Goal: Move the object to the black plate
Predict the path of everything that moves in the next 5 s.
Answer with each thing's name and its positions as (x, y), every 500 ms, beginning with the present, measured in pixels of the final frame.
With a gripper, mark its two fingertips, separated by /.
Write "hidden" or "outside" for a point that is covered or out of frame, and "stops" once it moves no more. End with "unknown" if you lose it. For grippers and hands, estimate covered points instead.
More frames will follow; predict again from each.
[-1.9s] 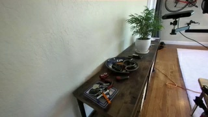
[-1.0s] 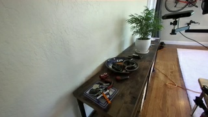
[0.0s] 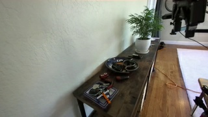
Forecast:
gripper: (177, 31)/(189, 36) (160, 43)/(168, 50) (156, 44)/(162, 50) (153, 45)/(160, 52) (140, 51)/(146, 58) (129, 54)/(134, 62) (123, 58)/(128, 64) (123, 58)/(127, 65) (117, 64)/(123, 71) (110, 68)/(116, 74) (106, 69)/(112, 75)

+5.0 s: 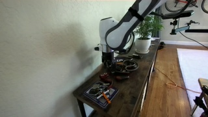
small red bike light: (104, 76) (104, 76) (103, 76) (103, 74) (104, 66) (108, 59) (115, 56) (119, 57) (119, 60) (118, 63) (117, 64)
gripper: (106, 69)/(112, 75) (102, 71)/(108, 77) (100, 73)/(106, 78) (102, 74)/(105, 77) (102, 69)/(105, 71) (107, 59)/(110, 61) (115, 55)/(117, 58) (120, 56)/(121, 59) (120, 59)/(121, 62) (118, 60)/(119, 63) (116, 57)/(118, 63)

